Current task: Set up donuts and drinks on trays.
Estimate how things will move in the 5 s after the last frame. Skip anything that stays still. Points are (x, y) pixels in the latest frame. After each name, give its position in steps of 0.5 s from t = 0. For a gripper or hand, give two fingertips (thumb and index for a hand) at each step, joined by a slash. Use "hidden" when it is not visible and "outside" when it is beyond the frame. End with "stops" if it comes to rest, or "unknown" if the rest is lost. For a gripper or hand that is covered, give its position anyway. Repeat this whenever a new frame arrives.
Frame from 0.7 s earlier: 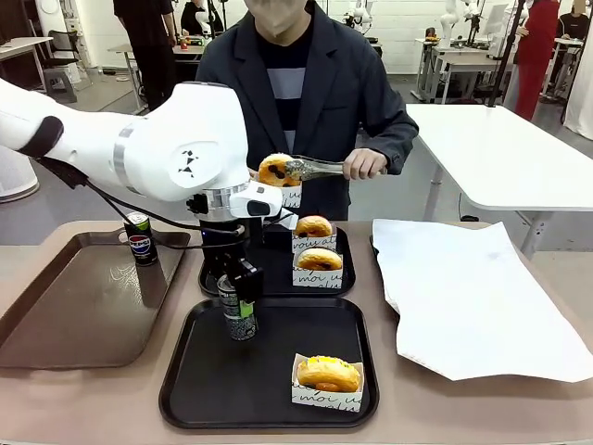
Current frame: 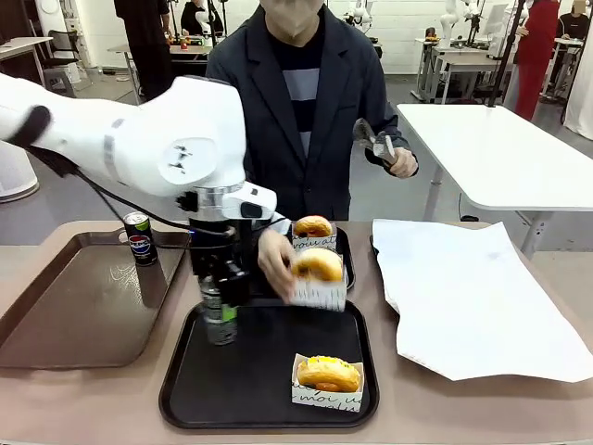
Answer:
black soda can: (219, 311) (168, 313) (117, 315) (188, 312) (217, 314) (221, 313) stops
donut in paper holder: (318, 279) (320, 303) (322, 326) stops
metal tongs: (381, 147) (378, 145) (375, 143) (343, 142) (332, 144) (330, 146) (345, 151) (351, 154) stops
hand on the left: (296, 262)/(292, 292) (282, 230)/(277, 248) (267, 197)/(262, 205) outside outside outside outside outside outside outside outside
hand on the right: (392, 154)/(391, 170) (385, 159)/(379, 172) (379, 163)/(366, 175) (351, 162)/(336, 174) (340, 162)/(325, 175) (337, 163)/(322, 177) (353, 167)/(336, 180) stops
robot's left gripper: (233, 317)/(216, 301) (99, 336)/(88, 311) (125, 325)/(113, 301) (207, 319)/(194, 300) (230, 319)/(215, 303) (231, 322)/(215, 304) (235, 318)/(211, 289) (216, 289)/(189, 260) (198, 294)/(170, 265) (183, 274)/(151, 252) (96, 233)/(57, 229)

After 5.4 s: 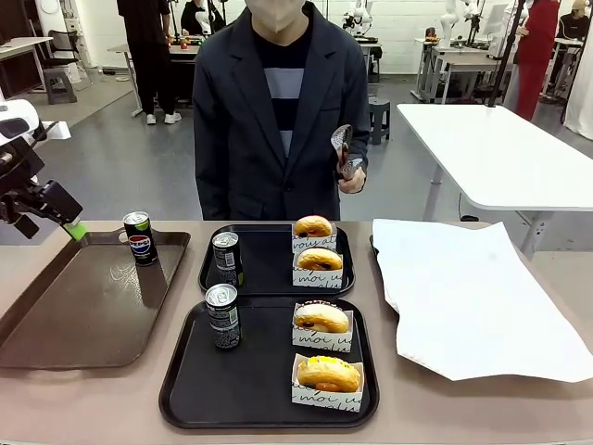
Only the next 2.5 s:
robot's left gripper: (79, 236)/(36, 234) (80, 235)/(38, 232) (55, 201)/(32, 230) (13, 198)/(16, 240) (21, 196)/(17, 239) (22, 194)/(17, 237)

